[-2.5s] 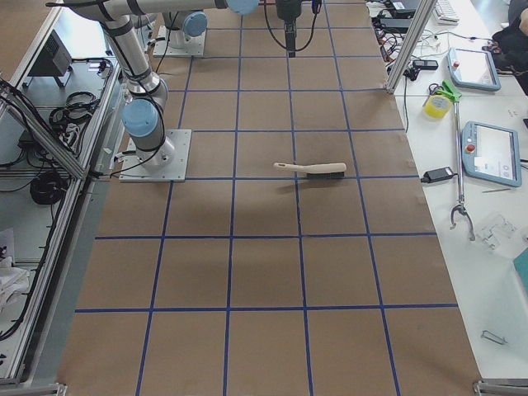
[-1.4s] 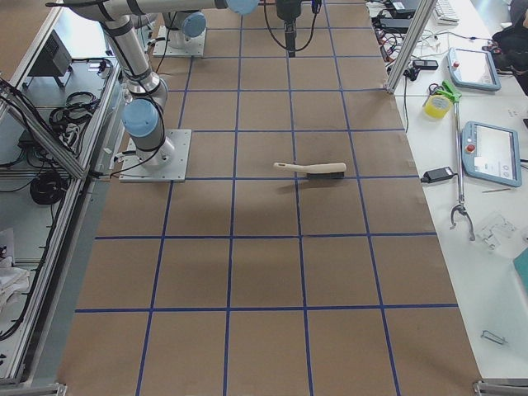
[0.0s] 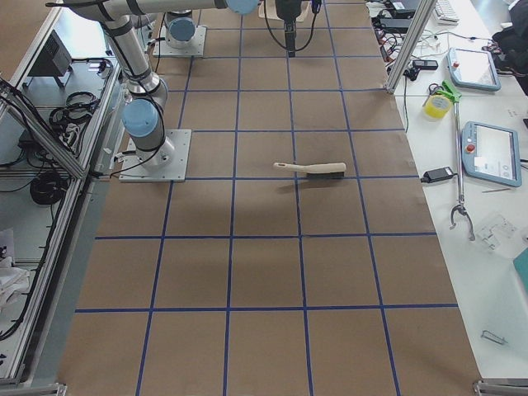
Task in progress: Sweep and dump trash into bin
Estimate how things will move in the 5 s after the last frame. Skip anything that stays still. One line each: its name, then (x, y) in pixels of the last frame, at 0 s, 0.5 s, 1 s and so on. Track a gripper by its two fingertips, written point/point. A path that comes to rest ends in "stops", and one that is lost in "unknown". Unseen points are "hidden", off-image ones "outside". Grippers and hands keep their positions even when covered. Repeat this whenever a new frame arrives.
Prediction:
beige dustpan: (284, 6) (292, 14) (301, 23) (308, 29) (314, 35) (315, 38) (317, 41) (317, 43) stops
robot's left gripper: outside (300, 2)/(306, 2) (304, 9)/(310, 9) (311, 14)/(317, 14) (313, 21)/(318, 22) (313, 24)/(319, 25) (315, 26)/(321, 27) (315, 27)/(321, 28) stops

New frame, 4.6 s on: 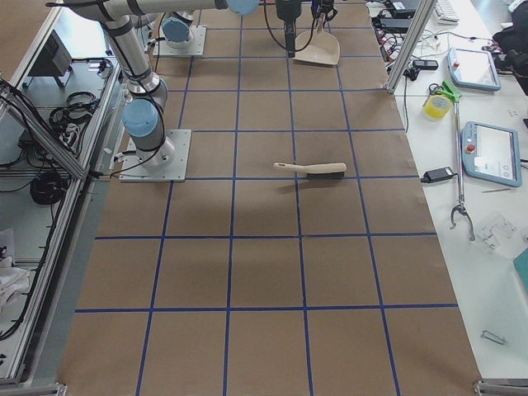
robot's left gripper: (317, 28)/(323, 29) (315, 28)/(325, 30) (312, 23)/(327, 27) (316, 11)/(331, 15) outside outside outside outside outside outside outside
robot's right gripper: (293, 40)/(292, 57) (292, 41)/(292, 58) (290, 42)/(290, 59) (289, 42)/(288, 59) (280, 38)/(279, 55) (270, 34)/(269, 51) stops

